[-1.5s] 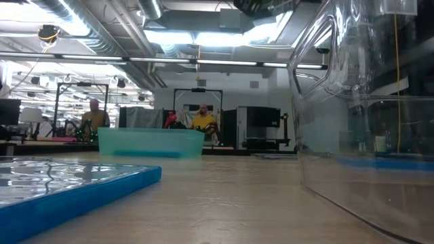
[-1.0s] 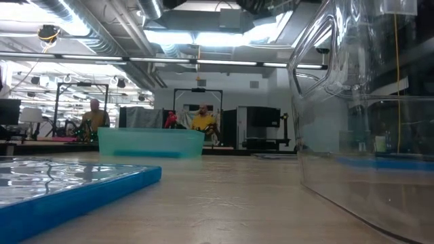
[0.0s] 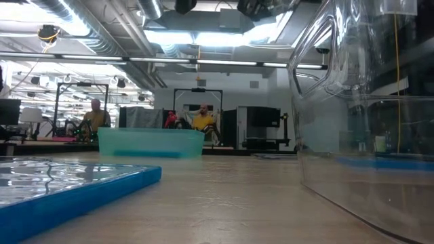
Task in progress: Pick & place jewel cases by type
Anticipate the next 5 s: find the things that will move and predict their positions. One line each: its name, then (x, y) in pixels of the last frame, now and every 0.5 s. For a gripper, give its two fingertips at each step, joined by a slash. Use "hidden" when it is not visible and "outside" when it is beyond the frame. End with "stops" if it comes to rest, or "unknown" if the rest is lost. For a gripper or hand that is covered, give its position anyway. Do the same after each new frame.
clear jewel case: hidden hidden hidden hidden hidden (410, 115) (412, 125) (403, 166) (397, 186) stops
robot's left gripper: outside outside outside outside outside outside outside outside outside outside (166, 16)/(174, 7)
robot's right gripper: outside outside outside outside outside outside outside (376, 32)/(368, 44) (309, 46)/(309, 47) (342, 114)/(343, 113) (347, 146)/(349, 145)

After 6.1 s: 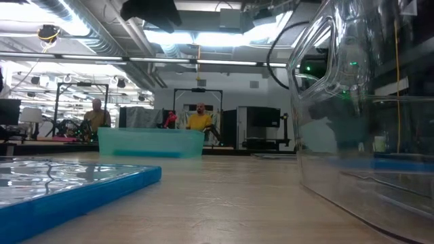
translucent blue disc case: (384, 164) (318, 165) (284, 165) (279, 165) (279, 165) (279, 165) (270, 164) (232, 164) (209, 164) (207, 164) (203, 162)
robot's left gripper: (172, 32)/(178, 26) (173, 35)/(179, 30) (173, 37)/(179, 31) (159, 42)/(165, 37) (156, 53)/(162, 49) (170, 87)/(178, 82) (165, 124)/(175, 115) (158, 140)/(175, 124) (148, 165)/(169, 148) (149, 176)/(173, 156) (157, 169)/(179, 149)
robot's right gripper: (343, 159)/(344, 159) (295, 172)/(295, 172) (225, 133)/(225, 134) (273, 122)/(273, 122) (336, 153)/(336, 153) (326, 172)/(326, 172) (309, 172)/(309, 172) (268, 174)/(268, 174) (242, 172)/(242, 172) stops

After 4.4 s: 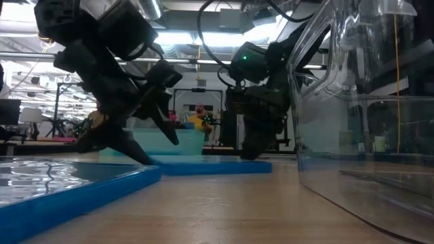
translucent blue disc case: (207, 165) (204, 163) (200, 161) (197, 155) (192, 142) (176, 162) (176, 162) (176, 162) (173, 162) (168, 163) (175, 163)
robot's left gripper: (144, 175)/(168, 156) (156, 171)/(178, 151) (164, 150)/(183, 134) (165, 142)/(184, 125) (177, 107)/(190, 87) (137, 129)/(154, 115) (120, 125)/(123, 121) (137, 144)/(137, 144) (150, 152)/(150, 152) (123, 175)/(123, 175) (109, 183)/(109, 183)
robot's right gripper: (244, 173)/(244, 173) (242, 172)/(242, 172) (242, 171)/(242, 172) (242, 171)/(242, 172) (240, 171)/(240, 171) (237, 170)/(237, 170) (238, 166)/(238, 167) (224, 130)/(224, 130) (214, 143)/(214, 144) (214, 156)/(214, 157) (234, 163)/(234, 163)

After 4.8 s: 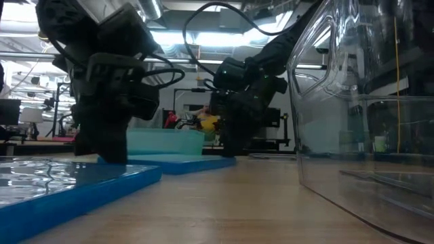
translucent blue disc case: (167, 163) (186, 163) (193, 162) (193, 162) (193, 162) (192, 162) (192, 161) (192, 161) (192, 161) (192, 161) (190, 153)
robot's left gripper: (111, 182)/(111, 181) (122, 175)/(122, 175) (165, 136)/(165, 136) (162, 112)/(162, 112) (140, 146)/(140, 146) (142, 164)/(142, 164) (153, 150)/(153, 149) (127, 114)/(128, 113) (128, 135)/(140, 127) (145, 167)/(161, 156) (162, 148)/(177, 136)
robot's right gripper: (222, 161)/(222, 161) (254, 166)/(254, 167) (235, 159)/(234, 159) (226, 123)/(226, 123) (230, 147)/(230, 147) (234, 160)/(234, 160) (235, 163)/(235, 163) (236, 163)/(235, 163) (232, 162)/(232, 162) stops

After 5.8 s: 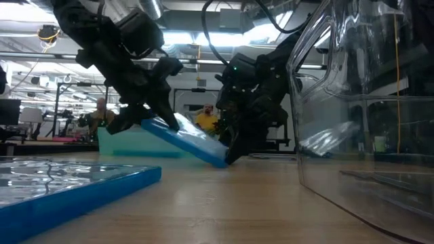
translucent blue disc case: (186, 140) (182, 99) (178, 42) (175, 2) hidden hidden hidden hidden hidden hidden hidden
robot's left gripper: (169, 137)/(174, 132) (174, 99)/(175, 97) (168, 33)/(168, 31) outside outside outside outside outside outside outside outside
robot's right gripper: (226, 160)/(226, 160) (234, 140)/(234, 140) (236, 62)/(236, 62) (240, 36)/(240, 37) (239, 29)/(239, 29) stops

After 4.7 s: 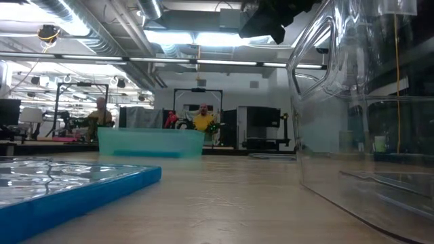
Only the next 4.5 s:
translucent blue disc case: hidden hidden (169, 7) (154, 27) (159, 28) (167, 34) (175, 40) (180, 46) (173, 57) (166, 68)
robot's left gripper: outside outside outside (146, 20)/(147, 20) (149, 23)/(149, 22) (151, 29)/(151, 28) (170, 35)/(170, 34) (145, 31)/(146, 28) (109, 0)/outside outside
robot's right gripper: (239, 30)/(239, 30) (244, 34)/(244, 34) (261, 59)/(261, 59) (247, 28)/(246, 29) (227, 10)/(227, 20) (208, 11)/(206, 23) (201, 16)/(199, 28) (202, 27)/(202, 30) (213, 43)/(214, 46) (185, 49)/(186, 52)

